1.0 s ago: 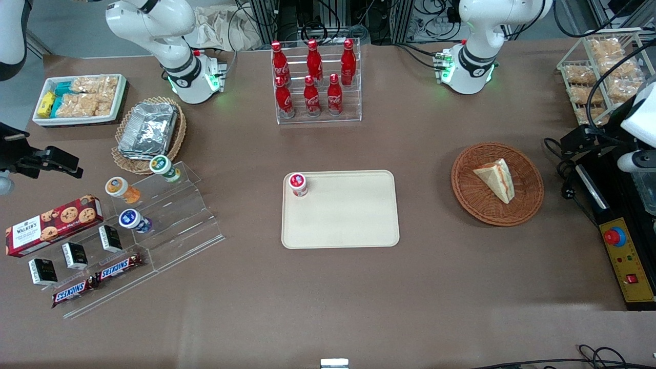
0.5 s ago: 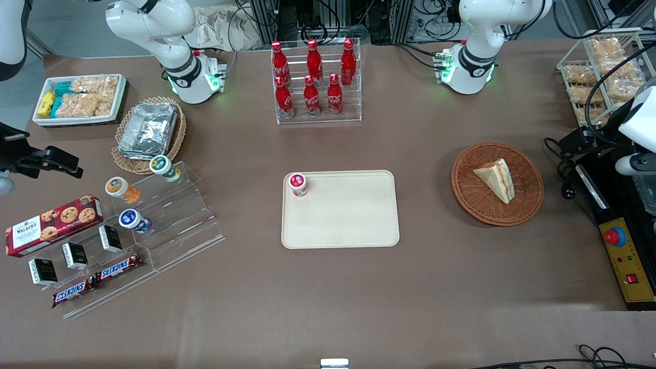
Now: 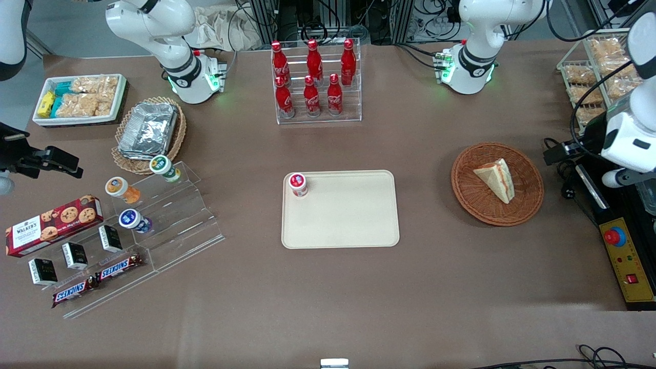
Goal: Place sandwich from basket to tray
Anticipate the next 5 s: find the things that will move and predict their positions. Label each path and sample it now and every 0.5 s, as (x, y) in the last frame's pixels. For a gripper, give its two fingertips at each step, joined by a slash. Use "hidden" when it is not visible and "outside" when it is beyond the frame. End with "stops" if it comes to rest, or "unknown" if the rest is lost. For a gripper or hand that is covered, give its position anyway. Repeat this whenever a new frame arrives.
wrapped triangular sandwich: (497, 179) (497, 179) (497, 179) (497, 179) (498, 180) (498, 180) (511, 179) (541, 169) (538, 158) (451, 182) (388, 206)
gripper: (548, 162)/(586, 150) (521, 163)/(549, 148) (504, 166)/(528, 150) (499, 170)/(520, 154) (493, 174)/(512, 159) (492, 175)/(502, 168) (502, 174)/(508, 169) (536, 159)/(545, 156) (540, 135)/(551, 133) (439, 151)/(449, 152) (383, 190)/(391, 191)

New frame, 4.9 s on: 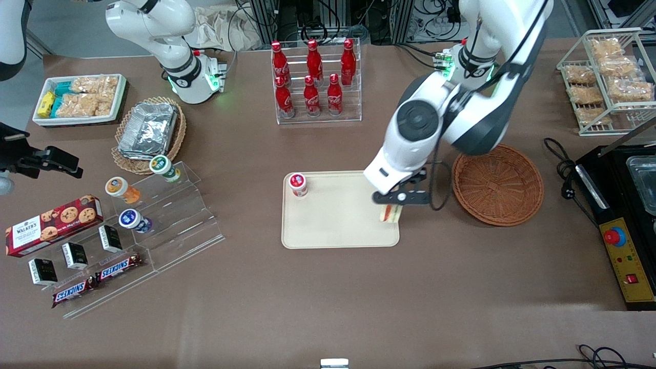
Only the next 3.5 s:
wrapped triangular sandwich: (391, 204) (376, 215) stops
gripper: (389, 185)/(398, 185) (373, 201)/(381, 201) (374, 205)/(382, 205) (372, 207)/(384, 207) (364, 213)/(392, 213) (390, 211)/(422, 206) (476, 174)/(516, 167) (559, 142)/(605, 142)

